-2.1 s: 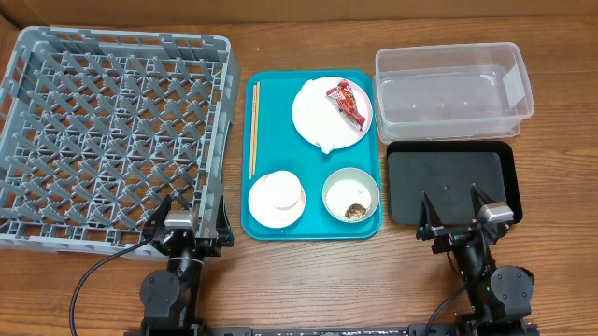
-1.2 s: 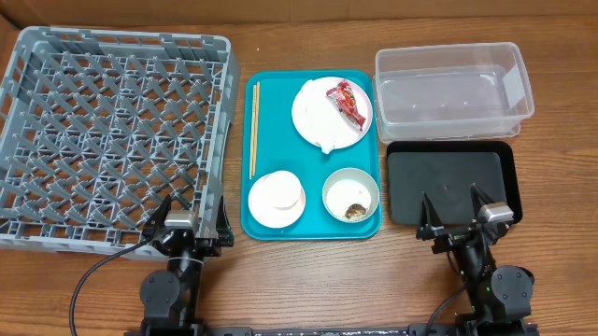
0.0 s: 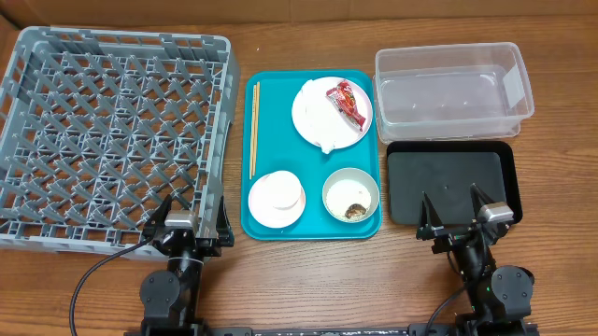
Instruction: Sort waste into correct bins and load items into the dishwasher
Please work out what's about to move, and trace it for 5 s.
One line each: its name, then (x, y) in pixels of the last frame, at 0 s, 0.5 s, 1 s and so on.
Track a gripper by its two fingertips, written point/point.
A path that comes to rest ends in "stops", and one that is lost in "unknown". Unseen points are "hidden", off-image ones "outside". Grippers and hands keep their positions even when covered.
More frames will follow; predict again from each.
white crumpled napkin: (319, 117) (319, 117) (319, 117) (319, 117) (319, 117) (319, 117) (325, 115) (394, 68) (411, 81) (408, 95) (408, 95)
robot's left gripper: (171, 196)/(221, 197) (174, 179)/(230, 193) (194, 129)/(247, 151) (214, 114)/(259, 127) (229, 102)/(269, 121) (183, 145)/(244, 186) (189, 161)/(245, 193) (196, 183)/(249, 208) (200, 200)/(251, 222) stops
robot's right gripper: (424, 193)/(472, 186) (432, 187)/(480, 177) (433, 119)/(486, 114) (380, 99)/(425, 98) (310, 93)/(346, 84) (310, 122)/(332, 118) (319, 125)/(320, 125) (386, 58)/(387, 58) (393, 83)/(409, 85) (314, 98)/(342, 89) (348, 117)/(356, 115)

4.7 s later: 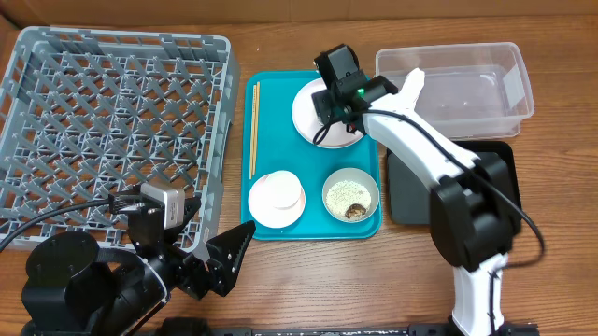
red snack wrapper: (343, 105) hidden (384, 39) (434, 95) (434, 95) (434, 95) (434, 95) (434, 95) hidden hidden hidden
white cup: (281, 189) (281, 189) (281, 189) (281, 189) (281, 189) (283, 189) (293, 183) (300, 168) (287, 155) (278, 146) (277, 146)
robot's left gripper: (200, 202)/(251, 223) (200, 202)/(251, 223) (200, 202)/(251, 223) (200, 202)/(251, 223) (188, 185)/(243, 206) (182, 165)/(232, 155) (208, 164)/(251, 152) (220, 143)/(245, 134) (259, 141)/(258, 143) (280, 150)/(277, 160) (279, 149)/(277, 158)
robot's right gripper: (326, 104)/(353, 96) (351, 120)/(351, 120) (392, 63)/(394, 64) (396, 92)/(420, 97) (304, 157)/(330, 151) (294, 184)/(312, 180) (308, 184)/(308, 184) (329, 118)/(329, 118) (310, 122)/(310, 122) (299, 130)/(299, 130) (302, 138)/(302, 138)

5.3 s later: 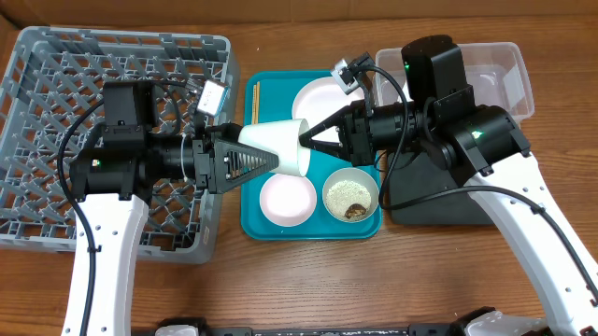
white cup: (276, 147) (278, 148) (246, 155) (194, 163) (110, 189) (90, 187) (99, 183) (104, 185) (108, 188) hidden hidden
robot's left gripper: (279, 146)/(277, 159) (279, 143)/(277, 158) (279, 144)/(278, 155) (195, 161)/(211, 148) (83, 222)/(100, 191) (67, 207)/(81, 176) (87, 208)/(104, 176) (70, 196)/(98, 151) (173, 133)/(219, 126) (156, 147)/(216, 158) (159, 146)/(218, 155)
robot's right gripper: (303, 141)/(303, 140) (305, 143)/(305, 142) (301, 146)/(309, 136) (323, 136)/(341, 126) (325, 134)/(347, 123) (325, 134)/(347, 123) (326, 135)/(348, 125) (327, 135)/(348, 125) (320, 169)/(341, 167) (317, 186)/(334, 188) (319, 184)/(336, 186)

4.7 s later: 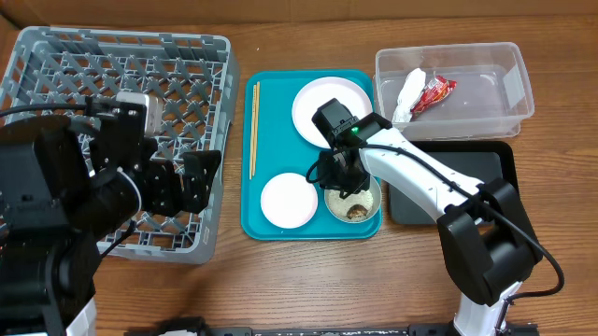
pale grey bowl: (353, 196) (354, 196) (356, 191) (403, 169) (420, 164) (427, 165) (433, 165) (428, 161) (416, 161) (385, 173) (355, 191)
brown food scrap: (357, 213) (357, 213) (358, 205) (405, 178) (427, 182) (439, 196) (449, 206) (449, 206) (449, 206) (449, 206) hidden
white rice: (351, 200) (352, 200) (354, 194) (401, 169) (421, 173) (432, 185) (440, 194) stops
robot's left gripper: (158, 147)/(217, 157) (159, 147)/(218, 156) (161, 147)/(219, 157) (164, 141)/(220, 150) (172, 137)/(225, 143) (176, 139)/(228, 144) (176, 139)/(228, 144) (176, 138)/(228, 144) (176, 139)/(228, 144) (177, 139)/(228, 144) (178, 146)/(229, 150)
robot's right gripper: (326, 184)/(340, 186) (319, 191)/(335, 192) (332, 191)/(332, 191) (365, 151)/(365, 151) (400, 158)/(400, 158) (423, 160)/(423, 160) (432, 154)/(432, 155) (431, 149)/(431, 149) (422, 149)/(422, 149) (370, 162)/(370, 162) (331, 195)/(331, 195)

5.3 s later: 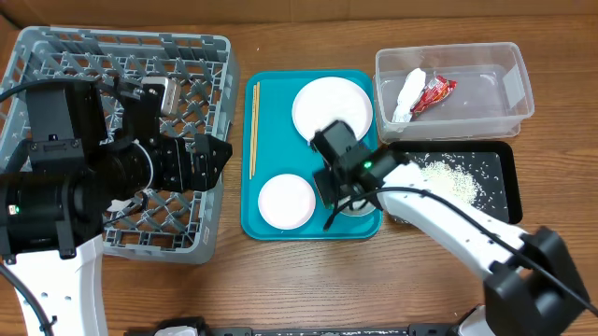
wooden chopstick: (256, 129) (256, 129) (256, 129) (256, 129) (257, 129) (262, 128) (264, 119) (236, 115) (194, 125) (201, 147) hidden
robot's left gripper: (178, 146)/(229, 150) (219, 135)/(265, 135) (250, 138)/(271, 136) (252, 136)/(266, 134) (253, 131)/(268, 131) (258, 135)/(269, 134) (265, 137)/(265, 137) (202, 108)/(203, 108) (191, 132)/(195, 133) (208, 117)/(225, 117) (255, 115)/(269, 116)
robot's right gripper: (321, 184)/(339, 176) (367, 121)/(395, 124) (372, 136)/(400, 140) (372, 137)/(399, 140) (372, 138)/(400, 142) (372, 138)/(400, 142) (373, 139)/(400, 142) (372, 138)/(400, 142) stops

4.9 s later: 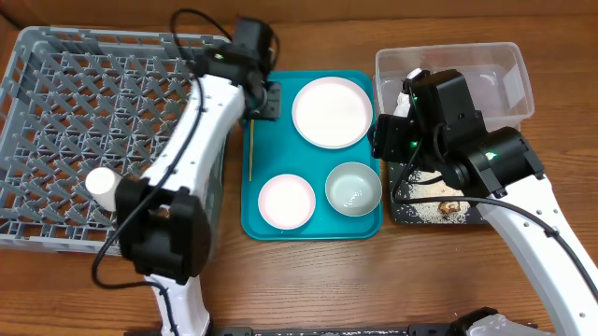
pale grey bowl: (353, 189) (353, 189) (353, 189) (353, 189) (353, 189) (353, 189) (353, 189) (353, 189) (349, 187) (340, 184) (337, 179)
wooden chopstick: (251, 133) (254, 133) (257, 130) (246, 122) (194, 131) (201, 147) stops
robot's left gripper: (251, 109)/(267, 110) (251, 133)/(263, 133) (261, 138)/(261, 138) (243, 111)/(243, 111) (190, 127)/(190, 127) (192, 143)/(201, 144) (254, 130)/(283, 134) (302, 145)/(327, 150) (326, 181)/(340, 185) (323, 169)/(337, 172) (306, 168)/(319, 171)
robot's right gripper: (371, 134)/(398, 138) (371, 134)/(398, 138) (371, 134)/(398, 138) (371, 135)/(399, 138) (371, 135)/(399, 138) (371, 135)/(399, 138) (383, 128)/(420, 138) (389, 126)/(428, 140) stops

